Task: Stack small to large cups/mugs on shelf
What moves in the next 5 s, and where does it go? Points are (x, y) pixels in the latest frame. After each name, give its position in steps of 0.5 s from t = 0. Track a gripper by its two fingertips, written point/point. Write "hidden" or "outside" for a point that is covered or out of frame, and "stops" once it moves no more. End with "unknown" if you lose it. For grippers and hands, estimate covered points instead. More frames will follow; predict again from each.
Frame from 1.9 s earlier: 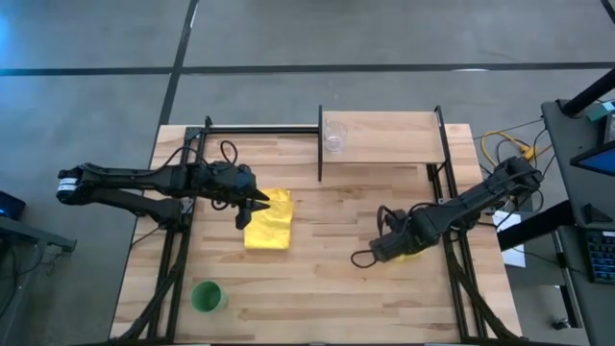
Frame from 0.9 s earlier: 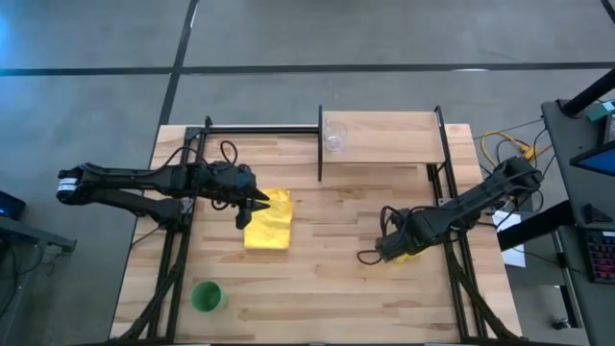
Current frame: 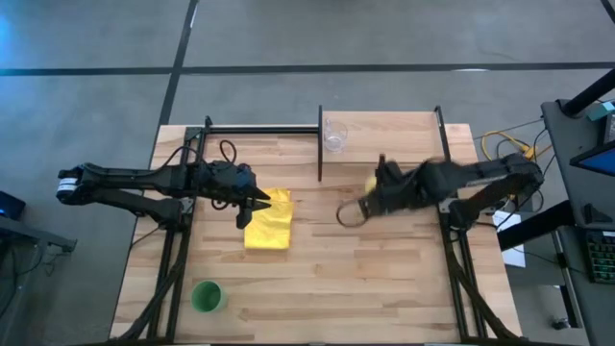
yellow mug: (380, 187) hidden hidden (377, 132) stops
robot's left gripper: (271, 199)/(271, 205) (271, 199)/(271, 205) (271, 199)/(271, 205) (271, 199)/(271, 205) (271, 199)/(271, 205) (271, 199)/(271, 205) (271, 199)/(271, 205) (262, 212)/(262, 217) (223, 242)/(221, 248) (207, 278)/(203, 285) (214, 282)/(211, 289)
robot's right gripper: (377, 194)/(377, 194) (377, 146)/(377, 146) (364, 133)/(364, 133) (369, 133)/(369, 133) (369, 137)/(369, 137) (370, 140)/(371, 139) (366, 138)/(370, 136) (343, 166)/(346, 163) (346, 211)/(348, 207) (344, 225)/(347, 221) (329, 230)/(332, 227)

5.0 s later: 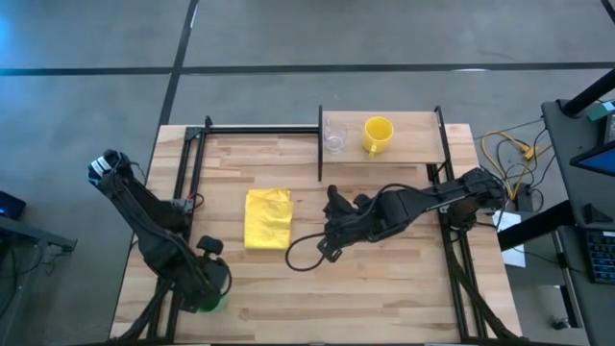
green cup: (209, 297) (220, 290) (259, 269) (298, 251) (316, 248) (323, 246) (324, 246) (325, 247) (325, 247) (325, 247) hidden
robot's left gripper: (214, 282)/(211, 289) (218, 282)/(218, 283) (264, 252)/(264, 252) (310, 236)/(310, 236) (323, 234)/(323, 234) (326, 232)/(326, 233) (329, 227)/(328, 232) (280, 214)/(279, 220) (260, 187)/(259, 194) (265, 190)/(265, 197) (267, 190)/(267, 197)
robot's right gripper: (329, 230)/(332, 227) (300, 254)/(301, 249) (303, 259)/(303, 255) (337, 254)/(338, 250) (338, 253)/(339, 249) (340, 252)/(341, 248) (339, 259)/(340, 254) (335, 257)/(336, 253) (329, 259)/(331, 253) stops

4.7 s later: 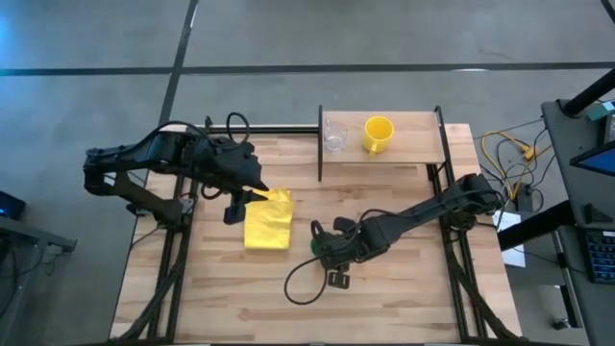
green cup: (325, 247) hidden hidden hidden hidden (418, 139) (419, 136) stops
robot's right gripper: (328, 261)/(329, 255) (332, 254)/(332, 254) (362, 205)/(362, 205) (406, 152)/(406, 152) (419, 144)/(419, 144) (412, 145)/(413, 144) (413, 136)/(413, 135) (414, 127)/(415, 127) (413, 127)/(413, 126) (413, 130)/(415, 128) (414, 129)/(419, 125)

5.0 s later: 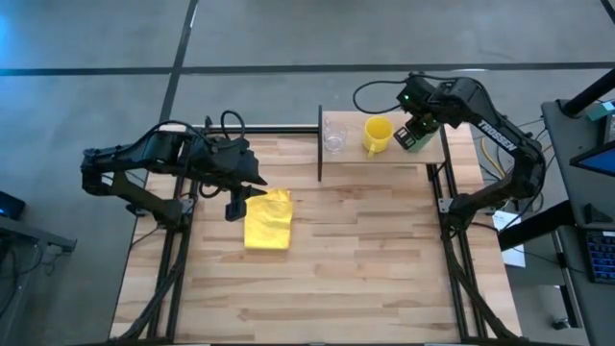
robot's left gripper: (265, 184)/(265, 191) (265, 184)/(265, 190) (265, 184)/(265, 190) (277, 174)/(276, 181) (262, 171)/(262, 178) (253, 176)/(252, 182) (241, 168)/(241, 174) (234, 169)/(234, 174) (229, 170)/(229, 175) (234, 177)/(234, 181) (236, 181)/(237, 184)
robot's right gripper: (414, 129)/(419, 125) (414, 132)/(419, 129) (420, 112)/(424, 109) (401, 128)/(403, 125) (387, 184)/(388, 180) (397, 181)/(397, 178) (394, 161)/(396, 158) (413, 156)/(415, 154) (405, 166)/(407, 163) (400, 173)/(401, 171) (396, 176)/(397, 174)

